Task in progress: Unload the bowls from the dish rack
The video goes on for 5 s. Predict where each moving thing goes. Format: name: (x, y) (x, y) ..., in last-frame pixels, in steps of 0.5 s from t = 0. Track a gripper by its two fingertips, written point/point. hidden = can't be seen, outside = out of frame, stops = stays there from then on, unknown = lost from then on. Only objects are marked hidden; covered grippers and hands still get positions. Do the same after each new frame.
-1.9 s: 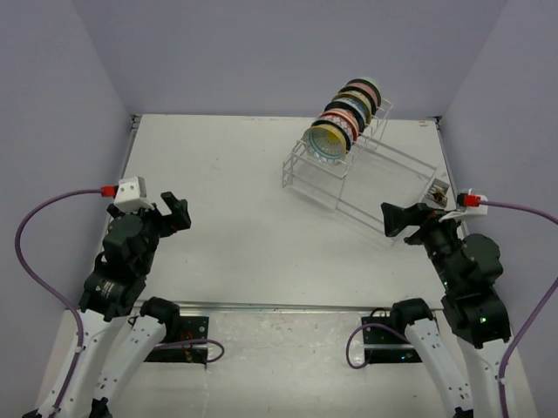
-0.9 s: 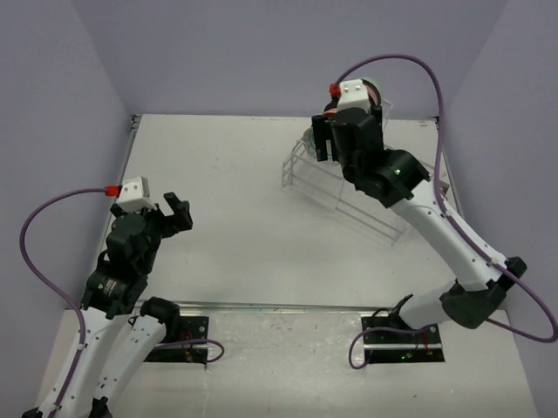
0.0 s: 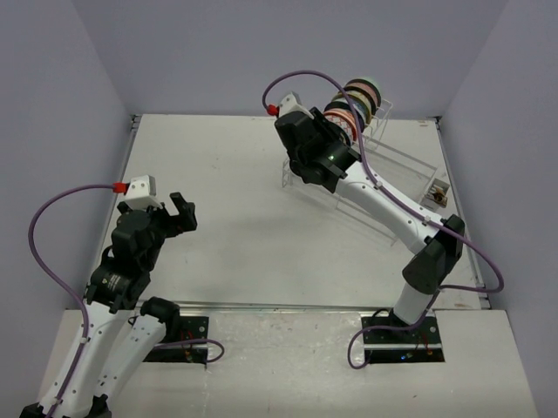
yellow and teal patterned bowl: (325, 144) (326, 144) (327, 144) (327, 141) (325, 138) (321, 139) (317, 144) (301, 161) (289, 186) (282, 205) (283, 204)
robot's left gripper: (159, 208)/(192, 203) (160, 207)/(194, 203) (161, 207)/(194, 203) (161, 207)/(194, 203) (162, 208)/(195, 203) (162, 208)/(195, 203) (162, 208)/(195, 203) (187, 203)/(217, 203) (250, 196)/(276, 203) (258, 195)/(261, 196) (265, 198)/(265, 198)
robot's right gripper: (327, 135)/(337, 128) (335, 129)/(337, 128) (337, 127)/(339, 126) (337, 127)/(338, 127) (334, 125)/(335, 124) (336, 130)/(336, 129) (335, 133)/(335, 132) (322, 151)/(323, 151) (306, 181)/(307, 181) (301, 200)/(302, 200) (301, 196)/(302, 196)

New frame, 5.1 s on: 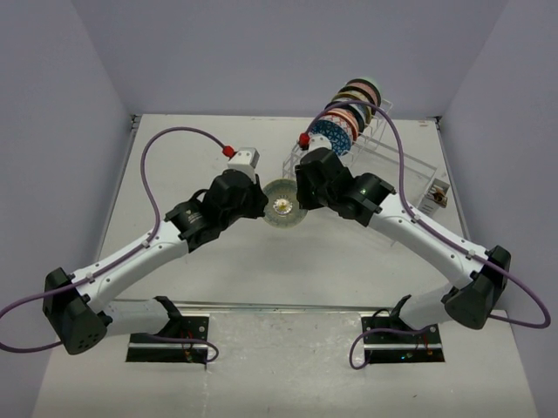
yellow and teal patterned bowl: (284, 203) (221, 183) (210, 187) stops
dark blue geometric bowl: (331, 136) (331, 136) (331, 136) (331, 136) (331, 136) (331, 136) hidden hidden hidden hidden (306, 146)
robot's left gripper: (264, 198)/(265, 198) (202, 189)/(203, 189) (195, 197)/(198, 195) (168, 183)/(193, 167) (151, 203)/(183, 194) (155, 207)/(186, 198) (156, 207)/(187, 198) (157, 206)/(188, 198) (157, 206)/(188, 198) (156, 206)/(188, 198) (174, 204)/(203, 200)
robot's right gripper: (298, 197)/(304, 195) (313, 194)/(338, 189) (334, 209)/(359, 201) (329, 173)/(360, 164) (346, 122)/(367, 113) (339, 128)/(354, 120) (344, 127)/(349, 124) (349, 128)/(351, 126) (349, 124)/(351, 123) (344, 125)/(346, 125) (327, 137)/(328, 137)

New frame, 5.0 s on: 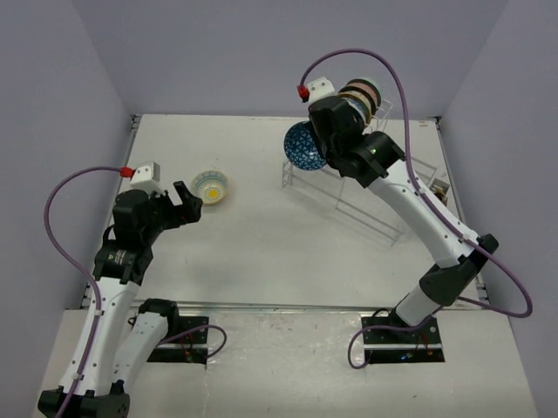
dark blue geometric bowl: (306, 146) (289, 170) (282, 187) (266, 184) (238, 174) (206, 176) (212, 180) (209, 185) stops
robot's left gripper: (170, 205)/(200, 200) (231, 178)/(257, 184) (255, 188)/(263, 189) (258, 183)/(259, 183) (217, 175)/(217, 175) (190, 184)/(190, 184) (197, 188)/(198, 187) (190, 187)/(194, 184) (176, 191)/(197, 178) (173, 186)/(205, 182) (185, 209)/(214, 209)
robot's right gripper: (329, 136)/(330, 136) (309, 160)/(311, 160) (300, 185)/(301, 184) (297, 187)/(298, 186) (302, 183)/(322, 181) (330, 200)/(354, 196) (333, 205)/(359, 200) (330, 206)/(354, 201) (323, 192)/(350, 186) (339, 142)/(368, 129) (342, 119)/(356, 110)

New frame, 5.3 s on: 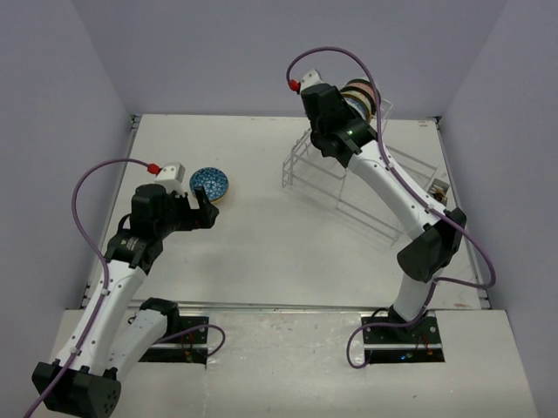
orange floral bowl: hidden hidden (338, 127) (336, 127) (333, 127) (321, 133) (305, 154) (302, 169) (267, 158) (223, 156) (205, 168)
robot's left gripper: (188, 210)/(217, 210) (190, 210)/(219, 210) (190, 210)/(219, 210) (190, 210)/(219, 210) (190, 209)/(219, 210) (195, 203)/(222, 205) (257, 145)/(290, 156) (273, 159)/(287, 163) (276, 160)/(276, 160) (173, 159)/(173, 159) (190, 173)/(190, 173)
robot's right gripper: (341, 119)/(351, 112) (345, 115)/(350, 112) (351, 116)/(353, 114) (353, 115)/(354, 115) (353, 109)/(354, 109) (345, 121)/(347, 121) (325, 153)/(326, 153) (324, 167)/(325, 167) (312, 169)/(331, 167) (336, 184)/(368, 178) (337, 204)/(367, 194)

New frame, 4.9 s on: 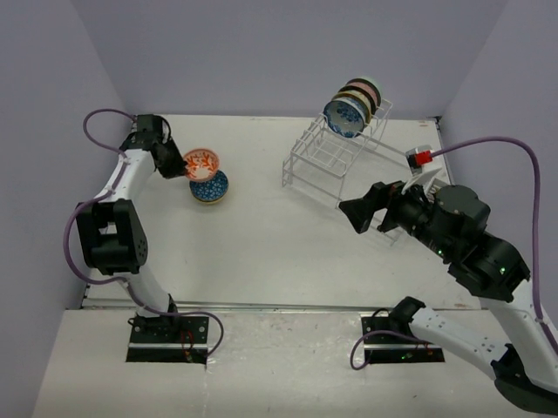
orange floral bowl: (201, 165) (208, 176) (208, 183) stops
blue and white floral bowl: (345, 117) (345, 117) (345, 117) (345, 117) (345, 117) hidden (345, 117) (345, 117) (344, 116) (337, 115) (317, 135)
robot's left gripper: (186, 172)/(187, 172) (193, 187)/(194, 186) (189, 183)/(196, 180) (189, 186)/(194, 183) (160, 186)/(191, 178) (160, 208)/(192, 202) (164, 210)/(195, 204) stops
robot's right gripper: (340, 202)/(370, 192) (333, 206)/(362, 196) (332, 205)/(361, 194) (318, 194)/(349, 185) (337, 126)/(376, 115) (346, 112)/(367, 97) (349, 107)/(357, 102) (359, 105)/(360, 104) (360, 106)/(361, 105) (357, 104)/(358, 103) (337, 122)/(339, 122)

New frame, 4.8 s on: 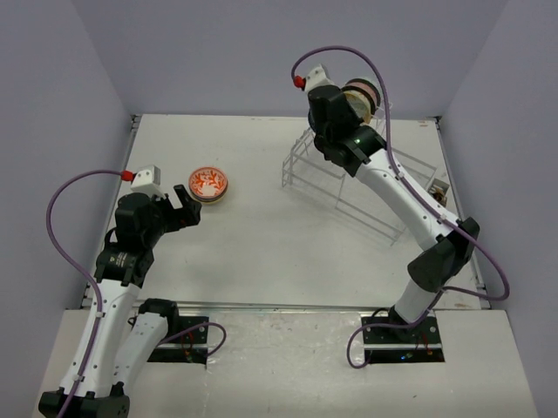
blue and white floral bowl: (330, 118) (290, 167) (272, 219) (262, 227) (254, 226) stops
robot's right gripper: (351, 110)/(352, 109) (309, 159)/(310, 159) (288, 218)/(288, 218) (275, 227)/(275, 227) (263, 223)/(277, 219) (297, 134)/(329, 115) (345, 112)/(364, 98) (356, 106)/(366, 98) (365, 99)/(366, 98) (365, 100)/(366, 100) (362, 96)/(363, 96)

